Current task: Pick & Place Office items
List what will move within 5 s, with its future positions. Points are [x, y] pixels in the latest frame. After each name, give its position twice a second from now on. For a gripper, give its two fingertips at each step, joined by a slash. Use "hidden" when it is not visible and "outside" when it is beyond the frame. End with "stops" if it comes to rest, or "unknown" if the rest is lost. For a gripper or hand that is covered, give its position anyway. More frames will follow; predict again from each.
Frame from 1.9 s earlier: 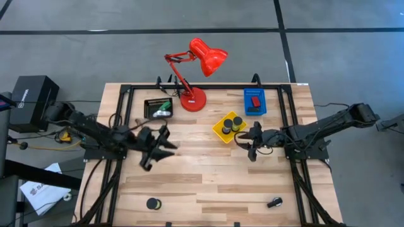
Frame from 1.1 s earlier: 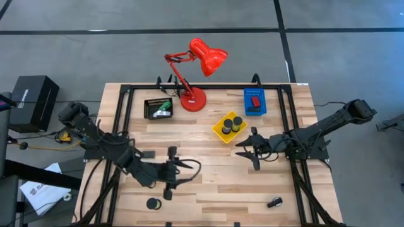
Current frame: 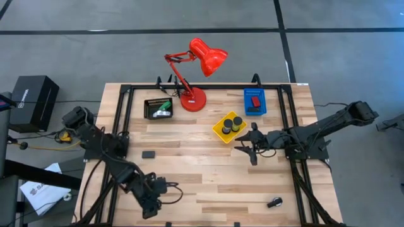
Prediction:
yellow paint jar with black lid: hidden [152, 201] [151, 194] [164, 182] [177, 170] [204, 146] [211, 137] [206, 142] [201, 141] stops
robot's left gripper: [159, 197]/[160, 209] [156, 193]/[155, 206] [152, 188]/[151, 199] [159, 181]/[160, 191] [177, 162]/[179, 171] [202, 140]/[203, 147] [210, 131]/[211, 138] [210, 135]/[211, 142] [204, 138]/[206, 146] [204, 133]/[206, 143] [203, 121]/[205, 131]

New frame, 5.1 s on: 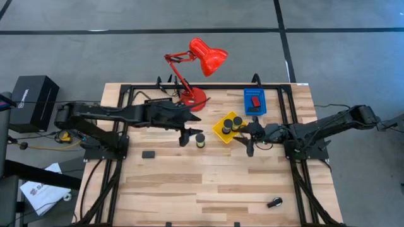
robot's left gripper: [200, 120]/[202, 130] [186, 129]/[187, 137] [184, 132]/[185, 141] stops
robot's right gripper: [233, 138]/[234, 132] [219, 144]/[220, 136] [196, 145]/[196, 136] [193, 144]/[194, 134] [194, 140]/[195, 131] [197, 143]/[198, 134] [197, 144]/[199, 136] [203, 144]/[204, 136] [217, 130]/[221, 122] [221, 134]/[225, 127] [221, 131]/[225, 124]

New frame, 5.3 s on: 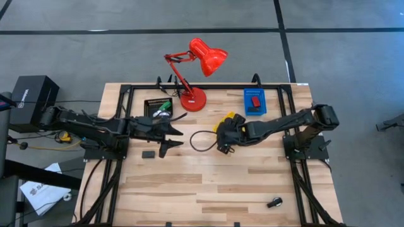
robot's right gripper: [221, 133]/[225, 126] [227, 134]/[231, 126] [231, 132]/[235, 125] [227, 134]/[231, 127] [226, 134]/[231, 126] [229, 131]/[235, 121] [237, 147]/[242, 137] [247, 165]/[251, 154] [259, 188]/[260, 175] [272, 206]/[272, 193] [280, 209]/[278, 196]

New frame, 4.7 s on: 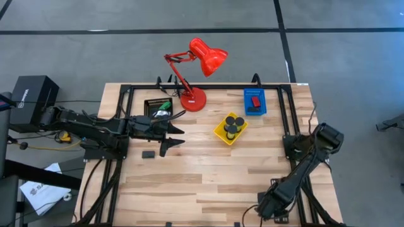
black and white correction tape: hidden hidden hidden hidden hidden hidden hidden hidden hidden [218, 140] [206, 143]
robot's left gripper: [184, 133]/[185, 141] [184, 133]/[185, 141] [184, 133]/[185, 141] [184, 133]/[185, 141] [184, 133]/[185, 141] [185, 133]/[185, 141] [192, 135]/[193, 142] [193, 135]/[194, 142] [194, 132]/[195, 139] [200, 135]/[201, 141] [204, 141]/[204, 148]
robot's right gripper: [282, 212]/[280, 199] [278, 208]/[277, 196] [273, 202]/[273, 198] [257, 191]/[257, 191] [220, 150]/[220, 150] [203, 128]/[203, 128] [214, 134]/[214, 134] [235, 127]/[235, 127] [225, 137]/[225, 137] [215, 140]/[215, 140] [202, 142]/[202, 142]

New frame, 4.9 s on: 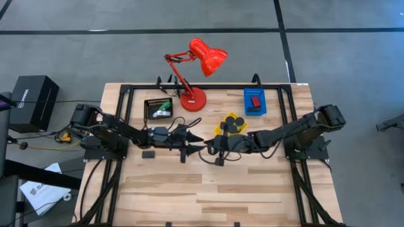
black and white correction tape: [208, 143] [200, 145] [207, 138] [208, 135] [201, 139] [199, 141] [198, 141] [199, 143] [200, 144] [200, 144] [197, 141]
robot's right gripper: [205, 142]/[205, 142] [196, 143]/[196, 143] [198, 141]/[198, 141] [206, 132]/[206, 132] [199, 135]/[199, 135] [199, 136]/[199, 136] [199, 136]/[199, 136] [199, 136]/[199, 136] [201, 136]/[201, 136] [199, 136]/[199, 136] [200, 141]/[201, 133]

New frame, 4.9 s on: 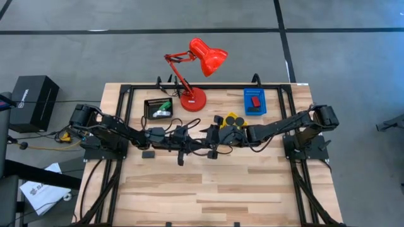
black and white correction tape: [200, 144] [184, 131] [169, 119] [156, 109] hidden hidden hidden hidden [151, 112] stops
robot's left gripper: [204, 146]/[204, 147] [203, 140]/[203, 141] [199, 128]/[199, 128] [170, 107]/[171, 107] [158, 108]/[158, 108] [156, 108]/[157, 108] [155, 107]/[160, 108] [164, 113]/[167, 116] [177, 138]/[176, 144] [182, 153]/[181, 160] [185, 151]/[184, 157]
robot's right gripper: [198, 138]/[200, 132] [207, 150]/[208, 140] [214, 151]/[216, 143] [211, 155]/[213, 148] [208, 153]/[211, 146] [207, 151]/[209, 144] [207, 151]/[209, 144] [206, 151]/[209, 144] [201, 149]/[204, 142] [200, 141]/[203, 135] [201, 147]/[203, 140]

